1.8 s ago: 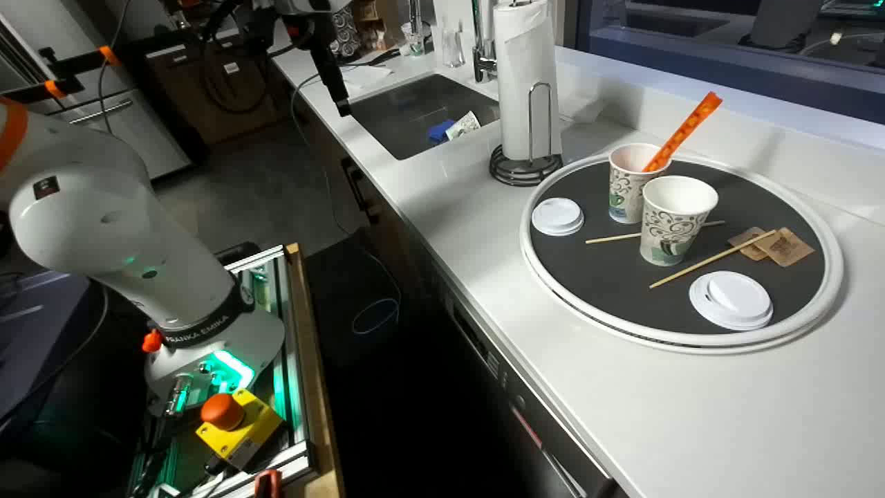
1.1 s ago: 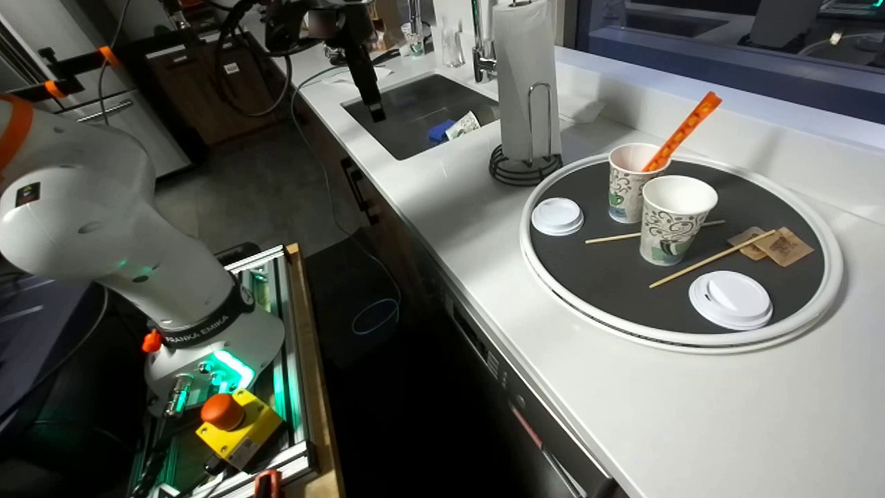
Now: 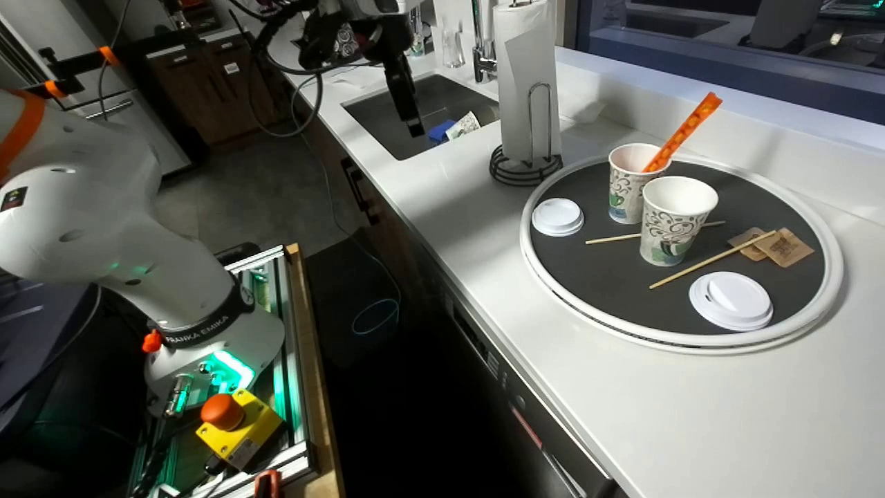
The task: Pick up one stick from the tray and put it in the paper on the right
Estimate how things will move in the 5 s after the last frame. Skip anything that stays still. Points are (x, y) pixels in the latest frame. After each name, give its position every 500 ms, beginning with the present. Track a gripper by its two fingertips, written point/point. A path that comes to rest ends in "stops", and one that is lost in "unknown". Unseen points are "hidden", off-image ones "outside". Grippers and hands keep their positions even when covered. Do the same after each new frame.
gripper: (417, 134)/(410, 106) (476, 170)/(470, 139) (499, 167)/(493, 135) (519, 179)/(513, 145) (546, 207)/(539, 170) (554, 208)/(546, 171) (590, 241)/(577, 200) (610, 245)/(595, 205) (604, 247)/(592, 221) (600, 251)/(594, 234) (600, 244)/(599, 240)

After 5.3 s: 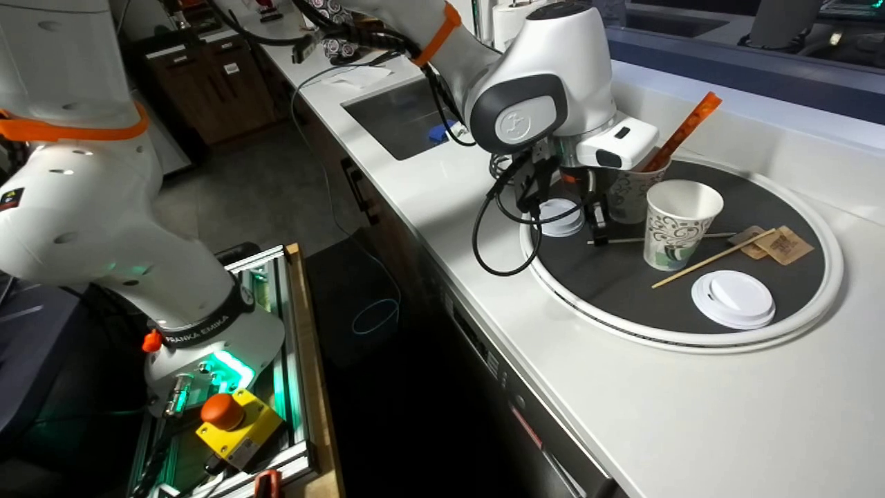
wooden stir stick: (662, 238) (668, 208) (677, 178) (703, 143) (729, 107) (714, 76) (600, 47) (589, 14) (586, 4) hidden hidden
gripper: (601, 244)/(601, 242) (621, 226)/(620, 224) (605, 195)/(603, 193) (612, 164)/(611, 161) (723, 172)/(721, 169) (601, 135)/(600, 132) (526, 98)/(525, 95) (545, 52)/(543, 47) (538, 11)/(537, 6) outside outside

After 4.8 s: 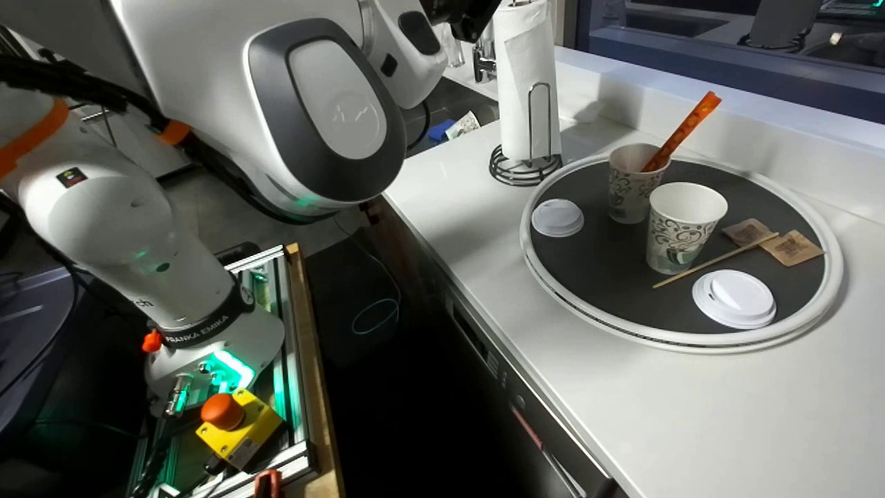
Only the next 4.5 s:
wooden stir stick: hidden (619, 62) (616, 79) (610, 105) (628, 112) (640, 112) (655, 136) (652, 185) (658, 192) (658, 192)
gripper: outside outside (539, 35)/(542, 31) (549, 50)/(552, 47) (578, 57)/(582, 54) (604, 55)/(608, 52) (620, 81)/(624, 79) (644, 95)/(663, 90) (621, 62)/(686, 27) (621, 54)/outside

